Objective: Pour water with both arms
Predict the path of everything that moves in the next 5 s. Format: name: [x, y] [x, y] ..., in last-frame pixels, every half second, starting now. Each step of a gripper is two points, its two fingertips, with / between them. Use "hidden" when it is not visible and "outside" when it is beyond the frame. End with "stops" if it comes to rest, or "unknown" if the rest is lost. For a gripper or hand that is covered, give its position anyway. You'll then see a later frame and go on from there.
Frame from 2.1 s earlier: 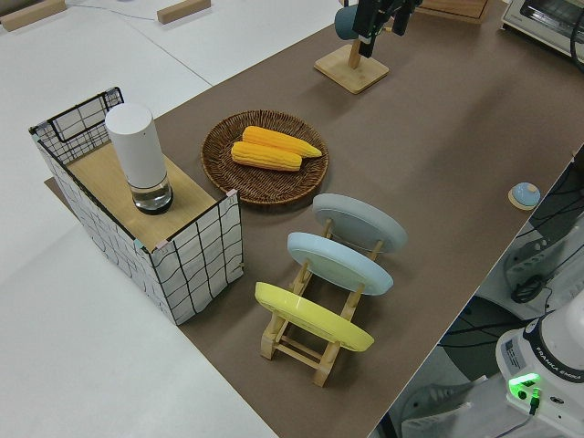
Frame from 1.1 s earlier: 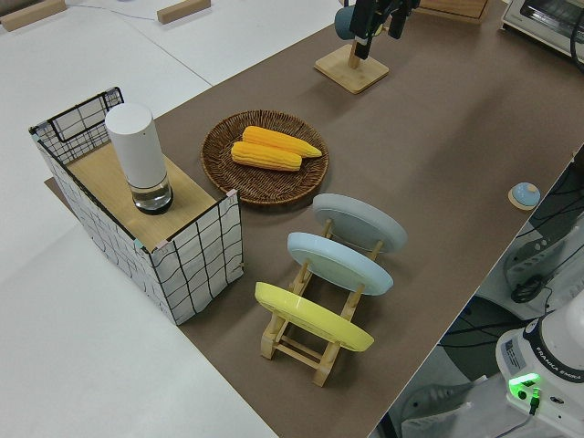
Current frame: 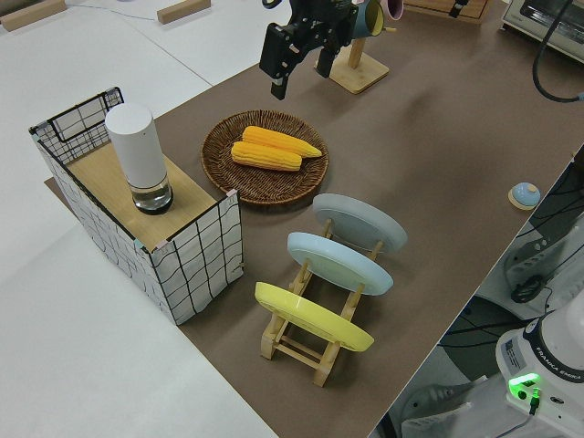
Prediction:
clear water bottle with white sleeve: [140, 158] [140, 158] [140, 158] [140, 158] [140, 158] [139, 158] [137, 154] [135, 151] [130, 138] [123, 110] [120, 86]
robot's left gripper: [320, 76]/[278, 96] [270, 117]/[217, 139] [228, 138]/[170, 164] [191, 153]/[138, 186] [176, 142]/[127, 178] [168, 147]/[120, 179] [162, 152]/[122, 179] [155, 156]/[123, 177] [143, 134]/[109, 155] [137, 103]/[102, 125] [145, 90]/[110, 113]
robot's right gripper: [454, 1]/[449, 16] outside/[419, 14] outside/[402, 9] outside/[398, 4] outside/[393, 3] outside/[392, 0] outside outside outside outside outside

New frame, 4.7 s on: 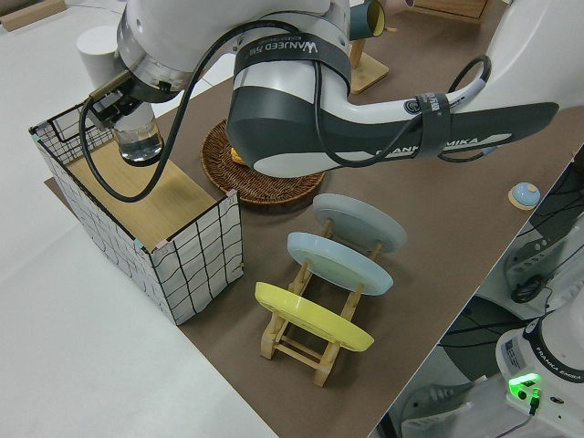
clear water bottle with white sleeve: [120, 97] [121, 77] [138, 64] [159, 54] [199, 51] [251, 54] [305, 64] [360, 73] [398, 85] [417, 96] [421, 99]
pink mug: [396, 1] hidden hidden hidden hidden hidden hidden [451, 86] [446, 85] [437, 89] [425, 109]
robot's left gripper: [141, 97]/[106, 119] [144, 78]/[109, 101] [150, 65]/[114, 88] [168, 56]/[134, 77] [220, 50]/[194, 70] [267, 52]/[247, 73] [318, 52]/[301, 72] [374, 72]/[358, 89] [405, 87]/[390, 103] [426, 102]/[411, 118] [433, 106]/[417, 122]
robot's right gripper: outside outside outside outside outside outside [473, 13]/[473, 14] [472, 50]/[471, 50] [459, 87]/[457, 87] [443, 107]/[441, 107] [429, 130]/[427, 131]

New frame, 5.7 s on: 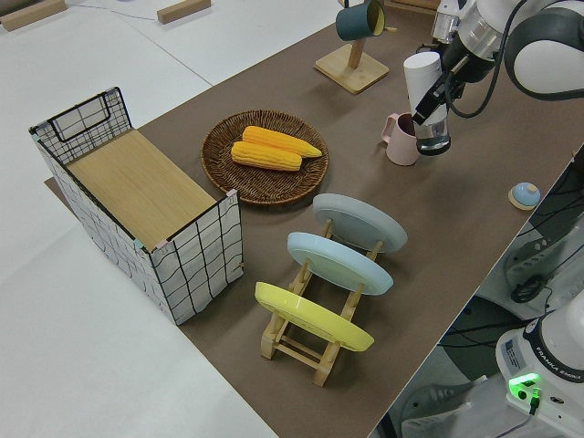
clear water bottle with white sleeve: [427, 103] [427, 103] [435, 107] [446, 111] [456, 116] [458, 121] [460, 127] [460, 125] [459, 130] [459, 136] [455, 136]
robot's left gripper: [433, 106]/[417, 122] [433, 106]/[417, 122] [434, 107]/[418, 123] [447, 111]/[431, 126] [463, 118]/[446, 132] [470, 120]/[453, 134] [466, 129]/[450, 143] [467, 127]/[451, 141] [468, 132]/[451, 145] [468, 139]/[452, 153] [461, 133]/[445, 147]
robot's right gripper: [437, 118]/[415, 121] [457, 79]/[431, 81] [495, 20]/[472, 28] outside outside outside outside stops

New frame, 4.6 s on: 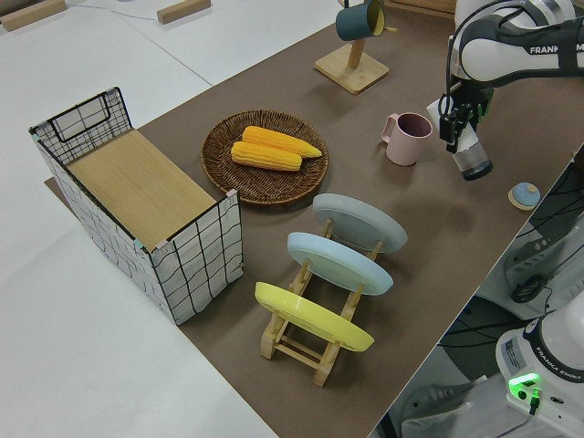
clear water bottle with white sleeve: [459, 137] [454, 135] [450, 133] [453, 133] [454, 131] [454, 129] [456, 128] [457, 126] [458, 124] [457, 127] [456, 129]
robot's left gripper: [467, 138]/[451, 152] [459, 133]/[443, 147] [458, 134]/[442, 148] [464, 133]/[448, 147] [461, 135]/[446, 148] [463, 133]/[448, 146] [464, 131]/[449, 145] [466, 128]/[451, 141] stops

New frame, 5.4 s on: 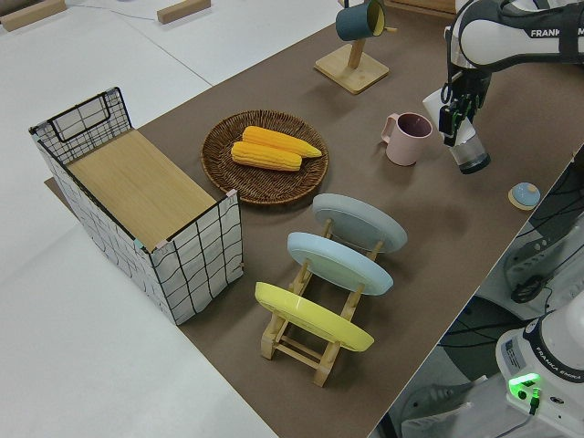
clear water bottle with white sleeve: [455, 130] [431, 122] [406, 114] [376, 98] [320, 50] [257, 46] [214, 72] [180, 105] [152, 139] [140, 154] [138, 158]
robot's left gripper: [464, 132]/[450, 146] [459, 122]/[444, 136] [442, 120]/[429, 135] [380, 106]/[369, 125] [323, 52]/[310, 72] [263, 43]/[245, 62] [222, 65]/[196, 84] [196, 117]/[164, 139] [166, 148]/[133, 169] [155, 159]/[122, 180] [155, 160]/[123, 181]

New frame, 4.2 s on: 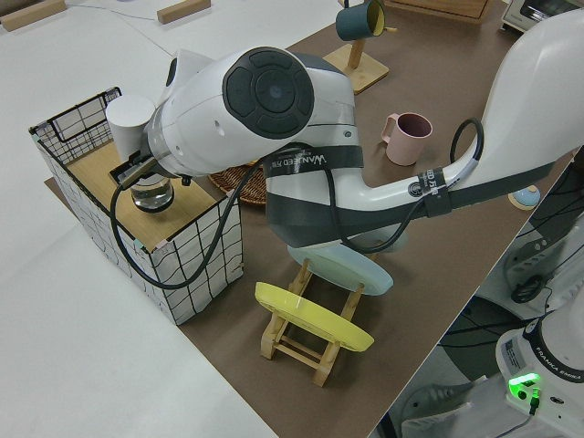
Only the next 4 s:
robot's left gripper: [157, 152]/[124, 173] [156, 161]/[124, 182] [156, 160]/[122, 181] [153, 141]/[100, 172] [175, 154]/[124, 191] [249, 113]/[204, 149] [316, 62]/[278, 89] [358, 51]/[323, 76] [399, 20]/[367, 41]

